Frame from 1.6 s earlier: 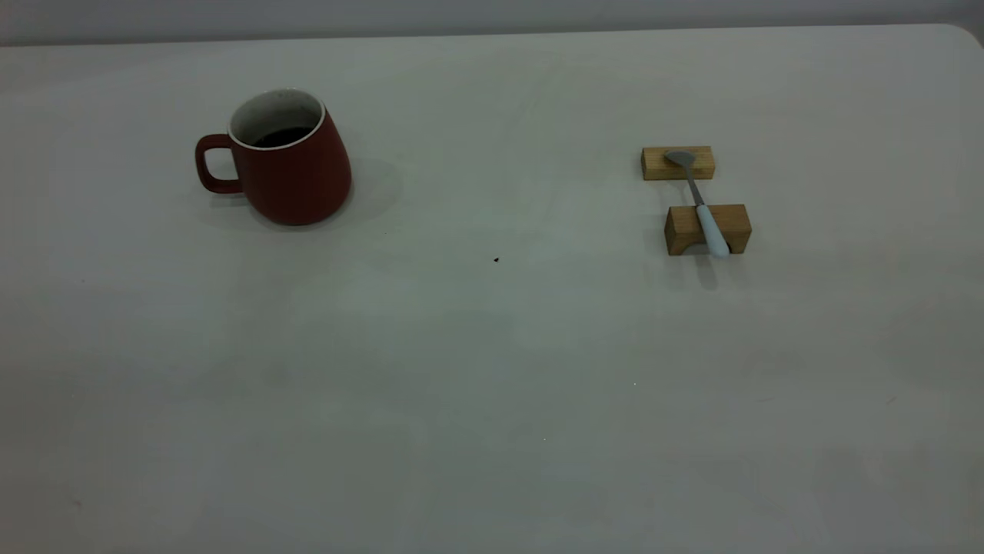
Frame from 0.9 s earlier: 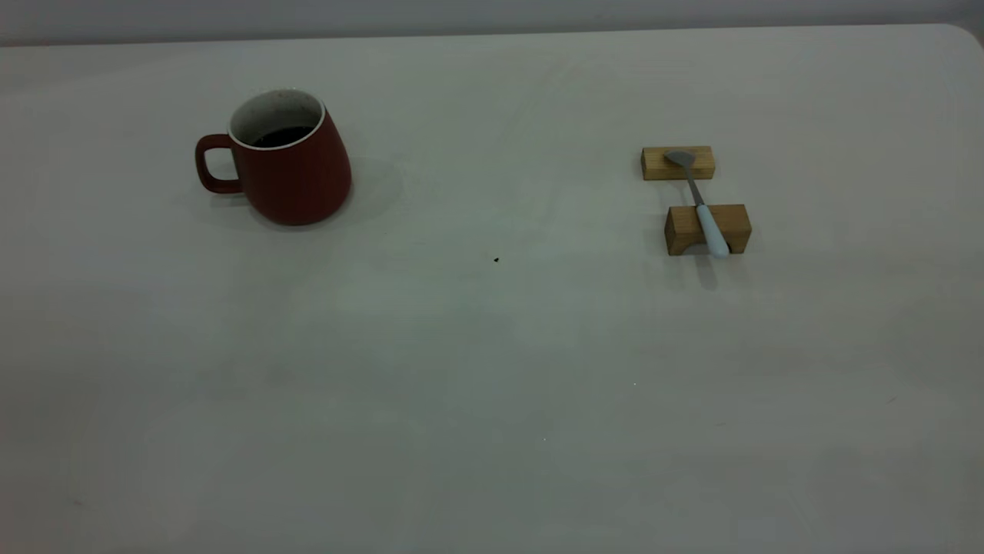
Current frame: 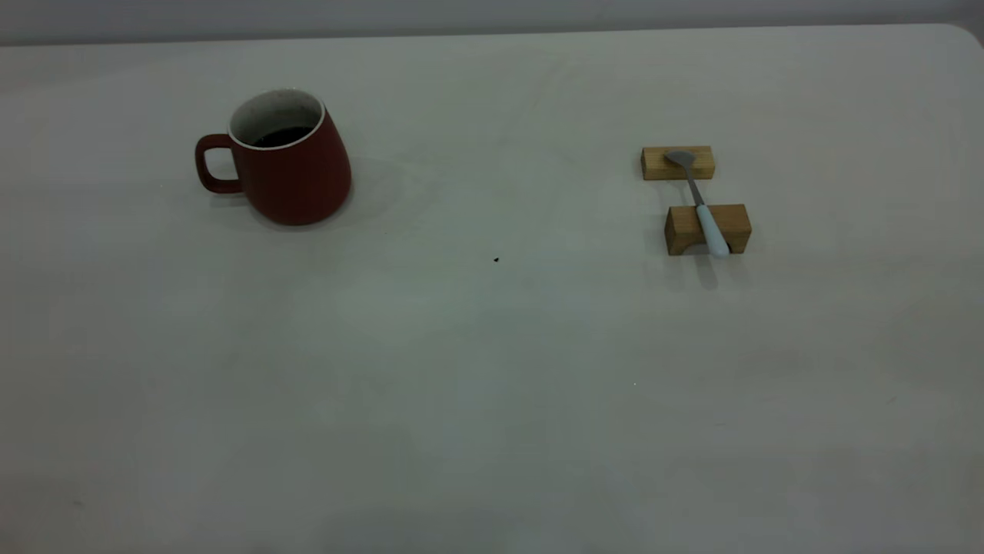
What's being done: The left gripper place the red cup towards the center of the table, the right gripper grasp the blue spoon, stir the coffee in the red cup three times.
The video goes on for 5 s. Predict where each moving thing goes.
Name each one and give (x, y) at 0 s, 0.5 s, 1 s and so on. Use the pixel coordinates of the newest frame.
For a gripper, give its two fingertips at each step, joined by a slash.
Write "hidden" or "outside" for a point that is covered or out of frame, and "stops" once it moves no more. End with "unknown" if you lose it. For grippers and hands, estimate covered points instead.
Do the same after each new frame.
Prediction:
red cup: (281, 157) (281, 157) (281, 157) (303, 157) (351, 157) (404, 158) (484, 166) stops
robot's left gripper: outside outside (54, 74)/(87, 100) (181, 110)/(180, 144) (249, 141)/(242, 178) (365, 144)/(360, 185) (438, 145)/(437, 188) outside outside outside outside

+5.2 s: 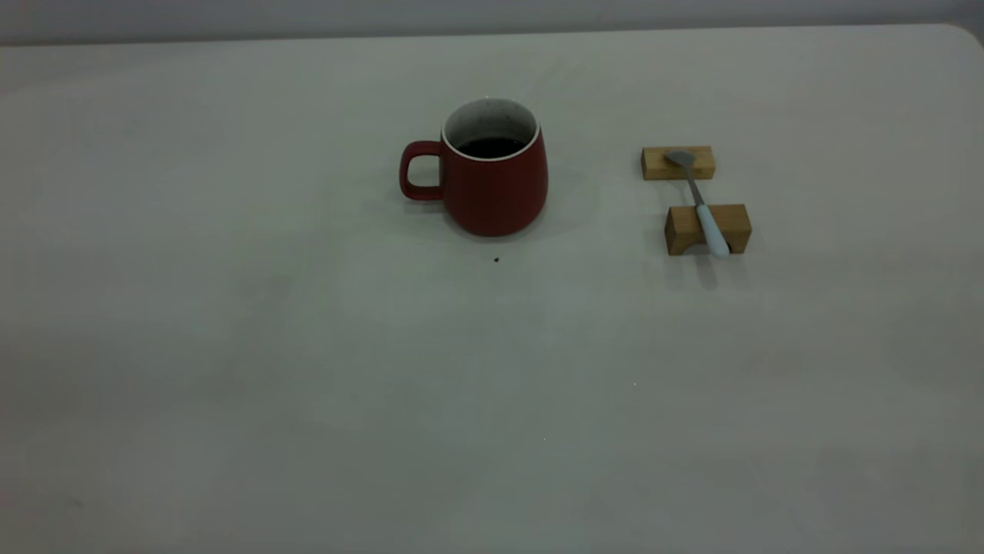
blue-handled spoon: (700, 203) (700, 203) (700, 203) (700, 203) (700, 203) (700, 203) (700, 203) (700, 203) (703, 205) (713, 153) (498, 51)
robot's right gripper: outside outside outside outside (746, 134)/(816, 148) (688, 198)/(756, 204) (669, 236)/(735, 237) (681, 261)/(745, 259) (693, 265)/(728, 264) (713, 235)/(728, 235) (448, 75)/(460, 92)

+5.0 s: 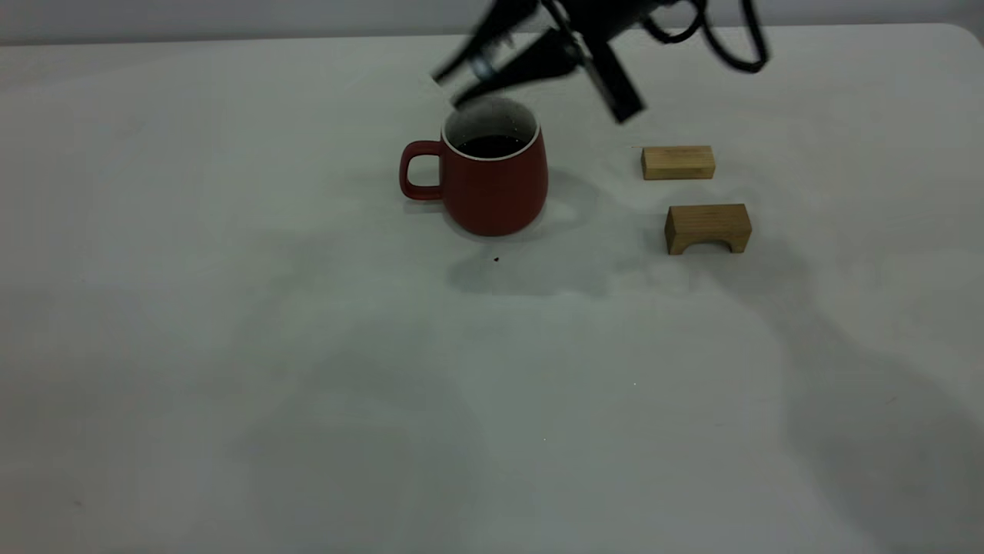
blue-handled spoon: (498, 51) (472, 46) (453, 47) (456, 68) (459, 90) (457, 97) (457, 87) (504, 90) (503, 118) (459, 127) (458, 134)
robot's right gripper: (448, 75)/(460, 92) outside outside (440, 45)/(438, 55) (461, 47)/(459, 57) (437, 38)/(435, 49) (402, 23)/(401, 34) (457, 28)/(455, 37) (462, 70)/(465, 91) (515, 52)/(570, 107) outside

